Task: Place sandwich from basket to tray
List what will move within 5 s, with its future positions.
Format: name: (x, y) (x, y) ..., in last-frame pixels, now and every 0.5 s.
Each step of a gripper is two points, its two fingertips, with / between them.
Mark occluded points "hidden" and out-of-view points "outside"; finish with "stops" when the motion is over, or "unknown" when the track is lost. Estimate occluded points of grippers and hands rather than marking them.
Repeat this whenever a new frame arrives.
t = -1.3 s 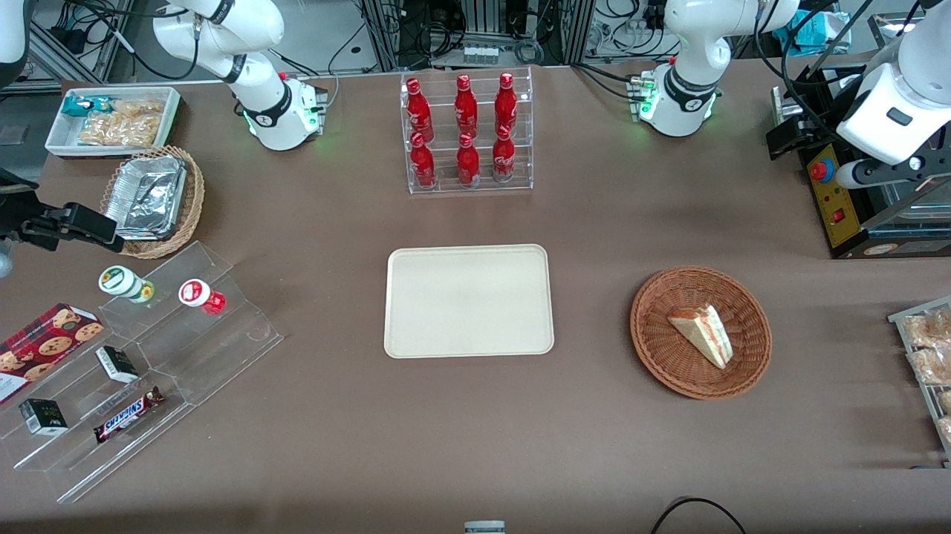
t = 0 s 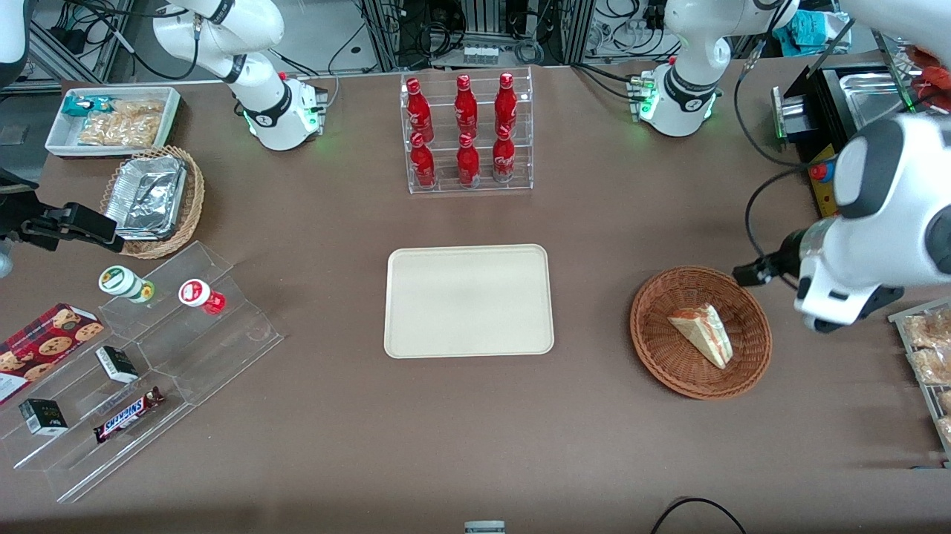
triangular sandwich: (703, 332) (703, 332) (703, 332) (703, 332) (668, 327) (587, 314) (506, 302) (471, 295) stops
right gripper: (734, 270)/(739, 285) (703, 317)/(705, 332) (699, 324)/(699, 338) (700, 326)/(698, 338) (664, 322)/(664, 332) (581, 311)/(588, 317) (498, 300)/(512, 302) (461, 294)/(480, 294) (459, 293)/(481, 293) (506, 288)/(523, 292) (618, 277)/(620, 291)

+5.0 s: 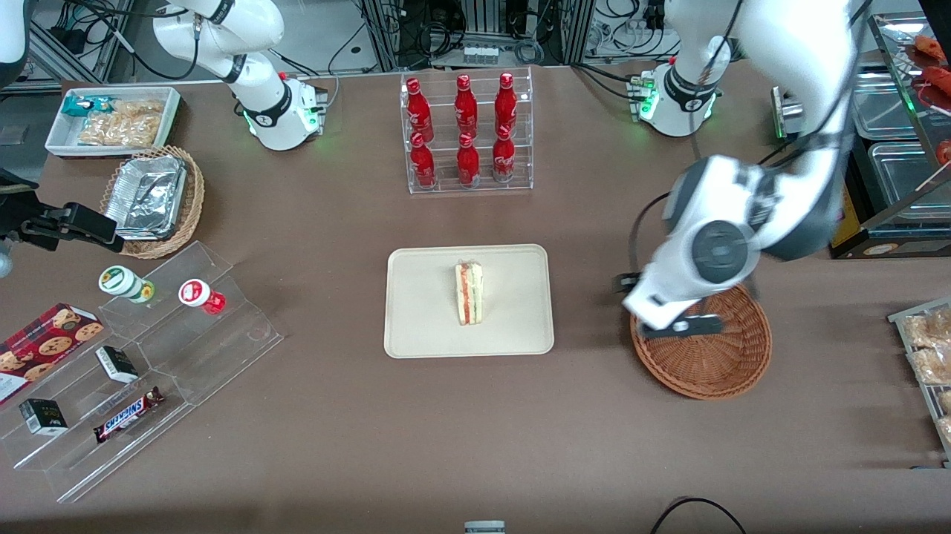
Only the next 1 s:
right gripper: (618, 277)/(620, 291) (744, 228)/(747, 243) (780, 193)/(785, 212)

